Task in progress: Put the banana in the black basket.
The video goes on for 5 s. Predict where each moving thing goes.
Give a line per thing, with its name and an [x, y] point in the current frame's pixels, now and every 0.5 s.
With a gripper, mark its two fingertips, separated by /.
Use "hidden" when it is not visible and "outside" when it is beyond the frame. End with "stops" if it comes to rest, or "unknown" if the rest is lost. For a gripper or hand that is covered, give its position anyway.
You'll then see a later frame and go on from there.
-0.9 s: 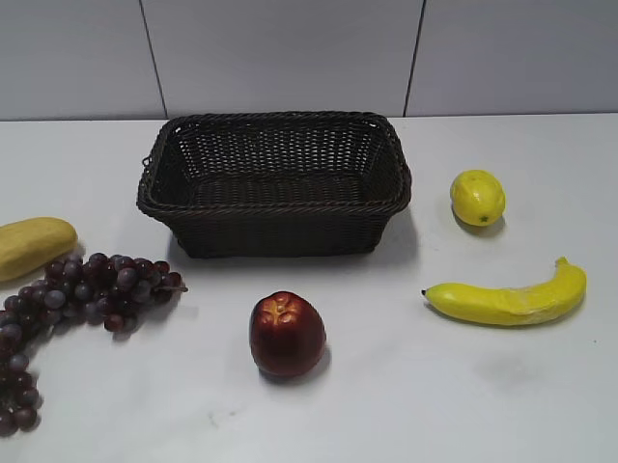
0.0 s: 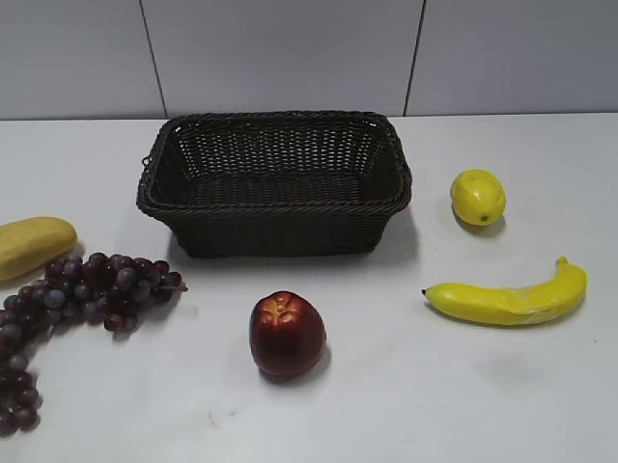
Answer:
yellow banana: [509, 300] [509, 300] [509, 300] [510, 301] [522, 310] [476, 132] [295, 114] [288, 184] [287, 191] stops
robot's right gripper: outside [542, 309]/[546, 243] [507, 330]/[505, 278] [488, 337]/[486, 294] [487, 333]/[488, 309] [431, 105]/[437, 76] [264, 135]/[269, 113] [258, 197]/[264, 167] [324, 95]/[354, 62] [487, 93]/[533, 85] [562, 106]/outside

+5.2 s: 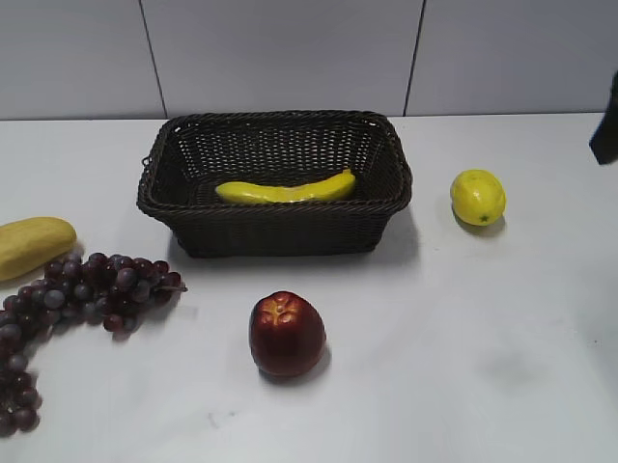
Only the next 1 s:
robot's right gripper: [602, 149]/outside outside outside

